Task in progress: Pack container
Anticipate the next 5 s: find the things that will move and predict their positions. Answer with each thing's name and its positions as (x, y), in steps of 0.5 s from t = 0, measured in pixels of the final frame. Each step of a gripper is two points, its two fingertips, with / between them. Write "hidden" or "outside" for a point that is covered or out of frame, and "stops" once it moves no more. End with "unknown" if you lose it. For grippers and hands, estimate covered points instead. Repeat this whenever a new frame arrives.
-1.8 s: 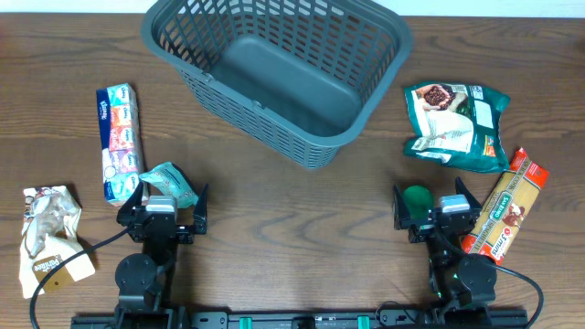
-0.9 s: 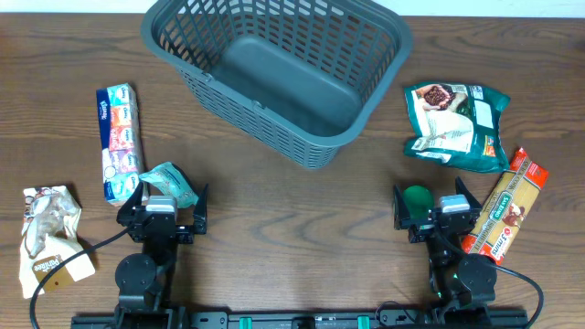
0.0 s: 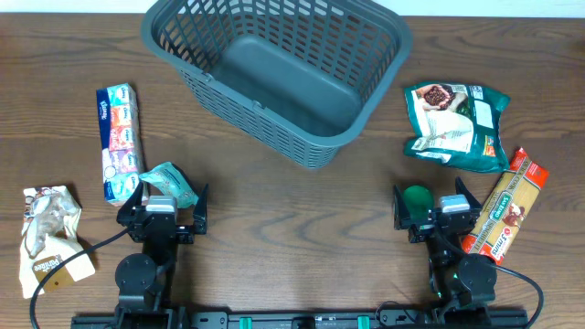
grey plastic basket: (277, 75) (277, 75) (277, 75) (277, 75) (277, 75) (277, 75) (275, 69) (268, 64) (244, 62) stops
left gripper: (142, 184)/(207, 185) (160, 167)/(203, 151) (179, 149)/(199, 118) (183, 154)/(197, 118) (155, 115)/(164, 69) (194, 84)/(200, 48) (206, 86)/(218, 41) (215, 90)/(231, 41) (204, 99)/(218, 62) (162, 109)/(168, 68) (105, 103)/(97, 69)
right gripper: (395, 186)/(458, 178) (399, 185)/(429, 165) (402, 185)/(401, 152) (406, 160)/(384, 128) (397, 172)/(380, 139) (355, 190)/(334, 155) (338, 178)/(317, 147) (325, 166)/(305, 138) (327, 150)/(310, 118) (347, 121)/(329, 67) (342, 87)/(331, 39)

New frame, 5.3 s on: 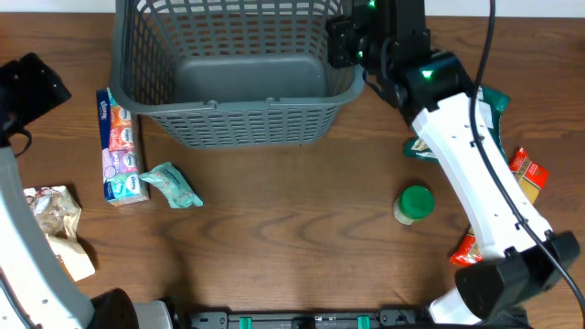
grey plastic basket: (240, 64) (243, 65) (248, 67) (257, 70) (269, 70) (279, 70) stops
left gripper: (69, 96)/(51, 69) (73, 92)/(53, 66) (73, 92)/(53, 66) (73, 92)/(53, 66) (73, 92)/(53, 66) (73, 92)/(53, 66) (76, 92)/(57, 65) (101, 97)/(91, 69) (178, 121)/(183, 92) (190, 127)/(197, 98) (186, 128)/(193, 99)
right gripper: (335, 66)/(329, 26) (333, 66)/(329, 31) (337, 67)/(335, 32) (347, 67)/(345, 33) (353, 69)/(354, 36) (358, 70)/(361, 39) (355, 69)/(357, 38) (347, 64)/(342, 28) (372, 55)/(365, 15) (371, 70)/(364, 32) (369, 88)/(360, 53)

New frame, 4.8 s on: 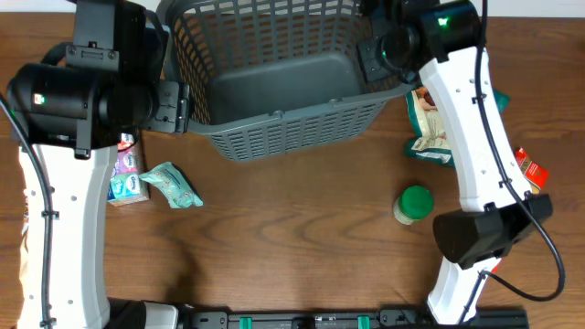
grey plastic basket: (282, 70) (284, 70) (293, 73) stops
dark green food pouch: (456, 127) (456, 127) (456, 127) (456, 127) (456, 127) (456, 127) (456, 127) (456, 127) (455, 126) (455, 124) (484, 75)
left gripper: (186, 128)/(193, 99) (186, 128)/(193, 99) (187, 128)/(194, 99) (181, 125)/(186, 95) (148, 109)/(150, 74) (133, 103)/(132, 69) (129, 105)/(127, 75) (124, 106)/(122, 80) stops
right gripper: (367, 82)/(358, 48) (371, 96)/(363, 60) (370, 107)/(363, 69) (369, 104)/(361, 69) (363, 60)/(352, 27) (383, 62)/(381, 31) (421, 95)/(435, 64) (459, 129)/(489, 97) (457, 131)/(486, 104) (456, 133)/(482, 111) (489, 97)/(502, 77)

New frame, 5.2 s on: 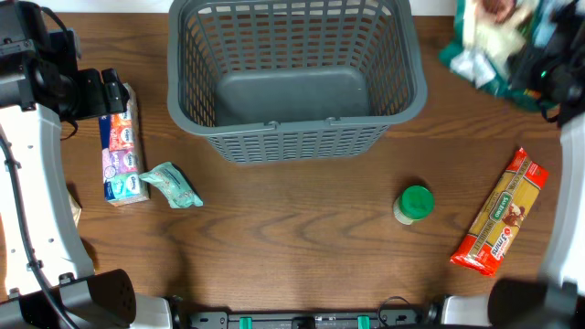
grey plastic basket: (297, 74) (297, 75) (296, 79) (297, 86) stops
dark green food pouch: (501, 48) (379, 67) (298, 86) (299, 103) (313, 103) (321, 110) stops
left gripper: (127, 109)/(125, 83) (134, 110)/(132, 84) stops
right gripper: (508, 77)/(514, 57) (402, 84)/(396, 61) (327, 95)/(314, 72) (318, 107)/(304, 87) (331, 105)/(316, 83) (334, 120)/(314, 94) (326, 87)/(301, 72) (315, 73)/(282, 52) (306, 73)/(276, 48) (297, 73)/(269, 43) (292, 66)/(268, 34)

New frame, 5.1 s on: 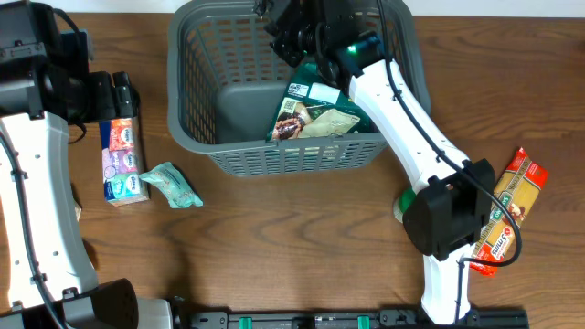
left gripper: (137, 112)/(135, 87) (137, 112)/(135, 87) (137, 112)/(135, 87) (137, 112)/(135, 87) (136, 113)/(134, 88) (116, 114)/(112, 88) (107, 113)/(103, 88) (104, 112)/(99, 86) (107, 112)/(102, 85) (109, 113)/(103, 87) (110, 115)/(105, 89)
right gripper: (292, 64)/(269, 31) (299, 57)/(278, 20) (301, 57)/(281, 22) (302, 57)/(285, 23) (306, 69)/(288, 40) (312, 86)/(289, 63) (445, 131)/(413, 101) (571, 182)/(531, 145) (537, 224)/(502, 188) (514, 230)/(478, 200) (503, 226)/(473, 201)

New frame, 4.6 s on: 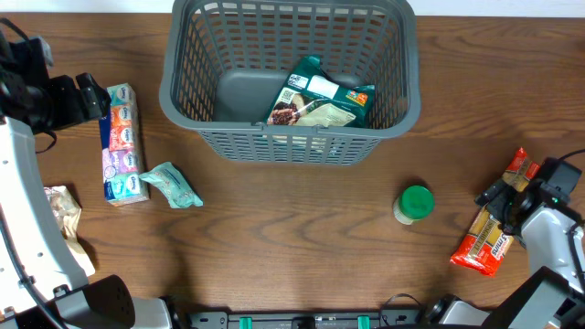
orange spaghetti packet: (500, 212) (497, 212) (491, 166) (470, 115) (393, 42) (302, 79) (294, 104) (279, 101) stops
right gripper: (512, 230)/(476, 200) (501, 225)/(473, 201) (498, 185)/(474, 164) (481, 139)/(460, 118) (408, 66)/(384, 31) (305, 88)/(305, 62) (294, 109)/(289, 86) (358, 31)/(336, 5) (530, 91)/(492, 69) (514, 161)/(459, 135) (471, 182)/(427, 159)

